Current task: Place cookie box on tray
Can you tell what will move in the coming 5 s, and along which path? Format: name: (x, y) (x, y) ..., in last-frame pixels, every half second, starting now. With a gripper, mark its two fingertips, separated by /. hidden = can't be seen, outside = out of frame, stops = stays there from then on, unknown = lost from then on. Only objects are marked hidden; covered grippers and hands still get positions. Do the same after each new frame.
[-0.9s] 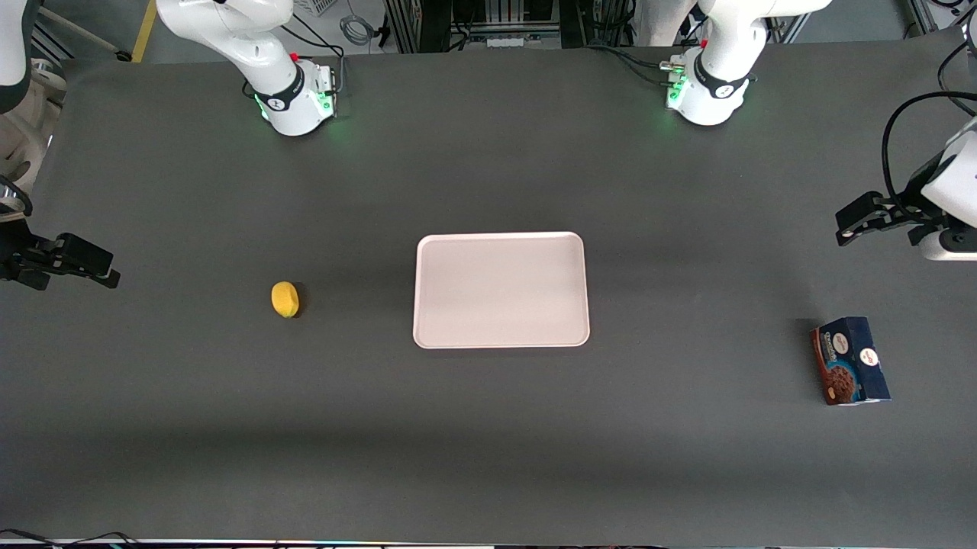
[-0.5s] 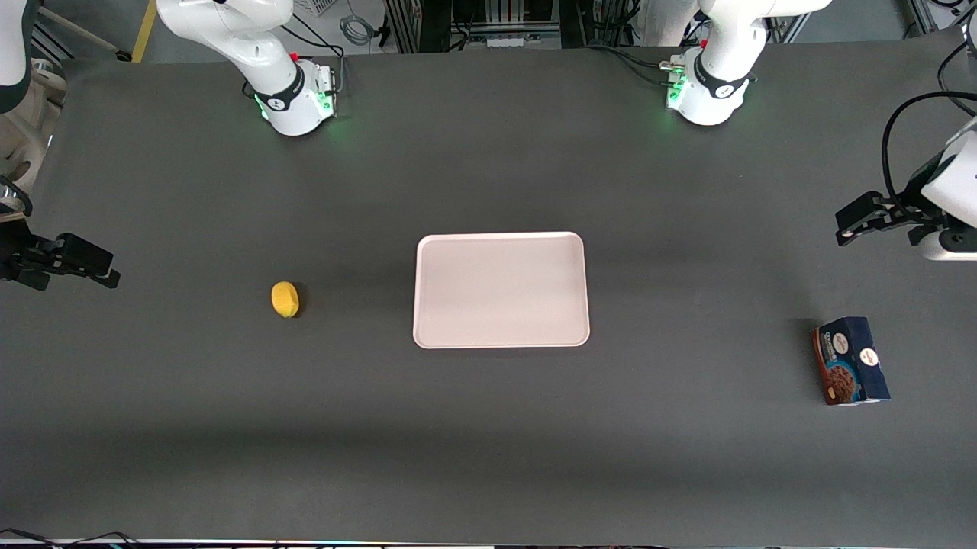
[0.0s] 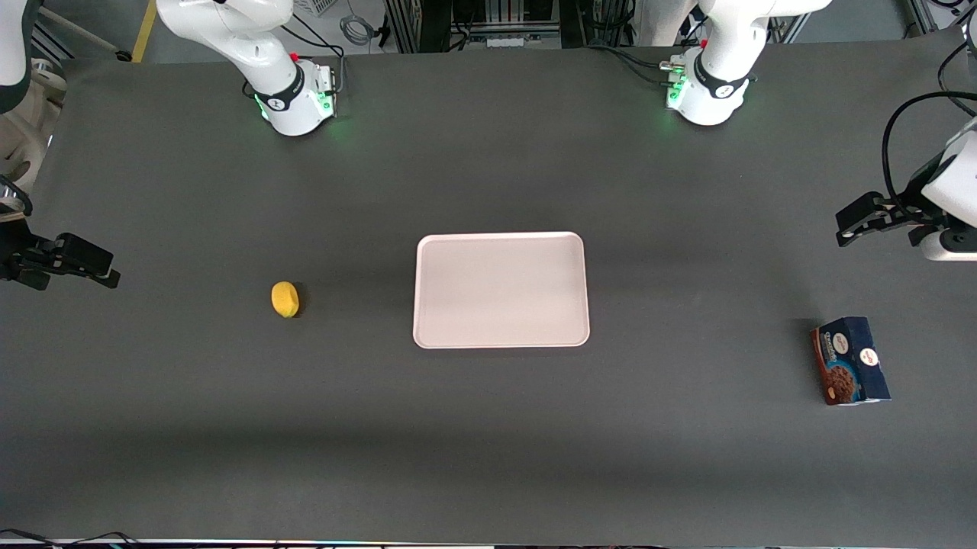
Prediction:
blue cookie box: (850, 361) (850, 361) (850, 361) (850, 361) (850, 361) (850, 361) (850, 361) (847, 361) (846, 361) (835, 368) (801, 348)
right gripper: (837, 233)/(841, 244) (856, 247)/(861, 258) (880, 290)/(885, 299) (879, 334)/(884, 342) (850, 351)/(858, 357) (832, 355)/(844, 360) (827, 355)/(843, 360) (832, 355)/(841, 360) (837, 355)/(841, 360) (829, 358)/(833, 363) (795, 337)/(800, 342)

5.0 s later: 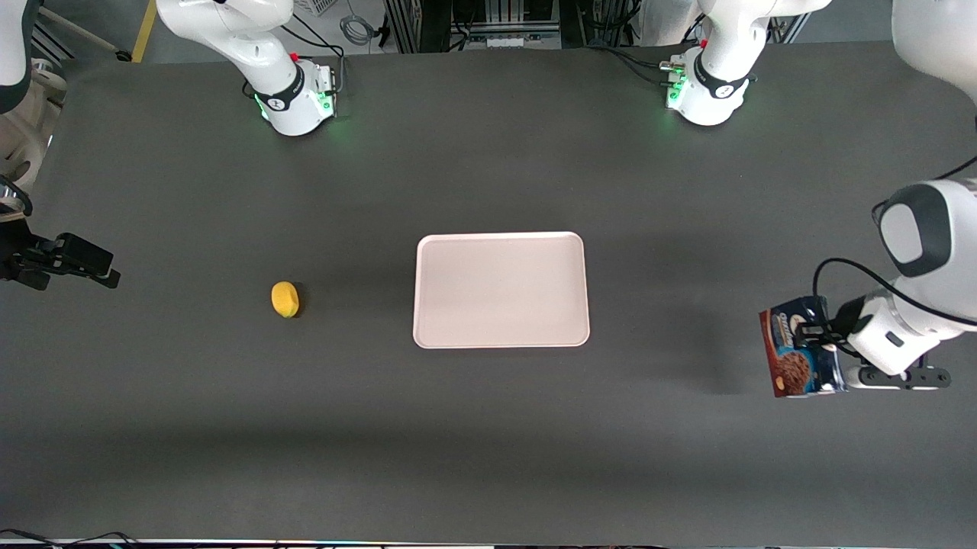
blue cookie box: (801, 348) (708, 308) (613, 279) (573, 282) (562, 280) stops
right gripper: (795, 337)/(800, 342) (700, 296)/(709, 299) (602, 270)/(618, 272) (561, 275)/(582, 276) (551, 273)/(573, 273) (551, 274)/(573, 274) (548, 276)/(576, 276) (541, 277)/(579, 277) (547, 282)/(585, 282) (610, 287)/(631, 291) (756, 277)/(765, 286)

